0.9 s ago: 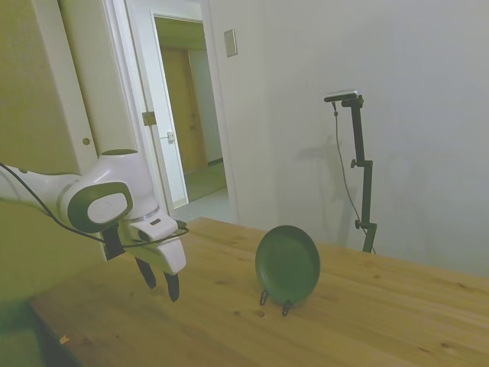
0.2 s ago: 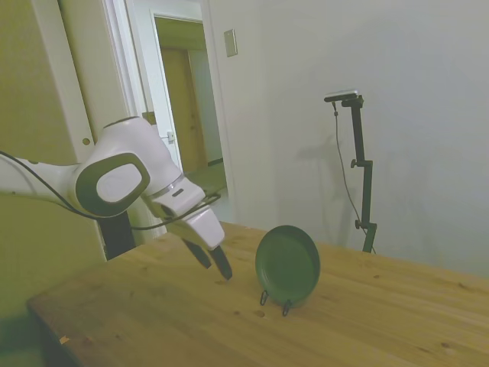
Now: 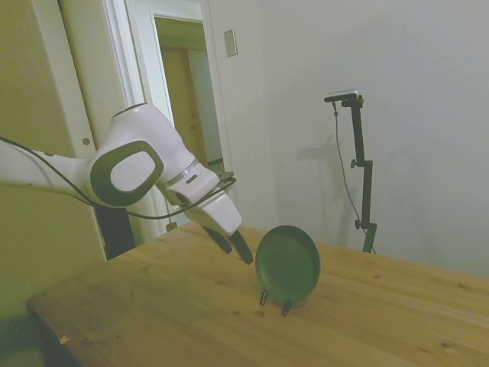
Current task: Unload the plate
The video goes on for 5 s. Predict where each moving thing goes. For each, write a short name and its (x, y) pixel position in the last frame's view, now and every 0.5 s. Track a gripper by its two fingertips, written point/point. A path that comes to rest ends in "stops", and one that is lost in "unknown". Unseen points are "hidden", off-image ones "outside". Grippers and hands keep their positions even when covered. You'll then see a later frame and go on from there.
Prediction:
gripper: (251, 260)/(232, 250) (316, 240)/(294, 229) (320, 224)/(299, 213) (318, 224)/(303, 208) (300, 221)/(290, 203) (287, 217)/(279, 200) (277, 220)/(270, 202) (289, 235)/(282, 215) (299, 235)/(291, 215) (296, 235)/(288, 217) (294, 235)/(288, 220)

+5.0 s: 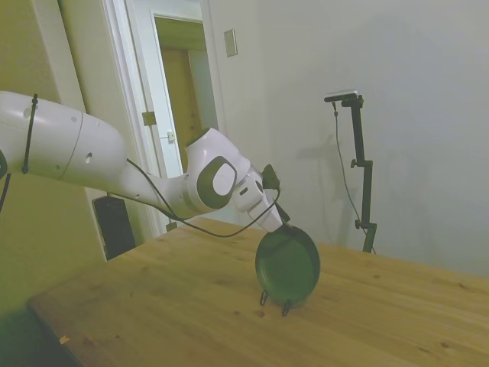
green plate: (287, 265) (289, 264) (293, 255) (296, 247) (285, 231) (260, 214) (268, 230) (276, 245) (281, 256) (281, 258) (282, 261)
black wire plate stand: (285, 278) (288, 278) (293, 280) (299, 282) stops
gripper: (294, 235)/(288, 220) (292, 232)/(288, 223) (291, 228)/(290, 226) (291, 221)/(291, 221) (278, 198)/(278, 198) (246, 185)/(246, 185) (257, 206)/(257, 206) (267, 228)/(267, 228) (273, 234)/(273, 234) (276, 230)/(273, 226) (242, 199)/(232, 191)

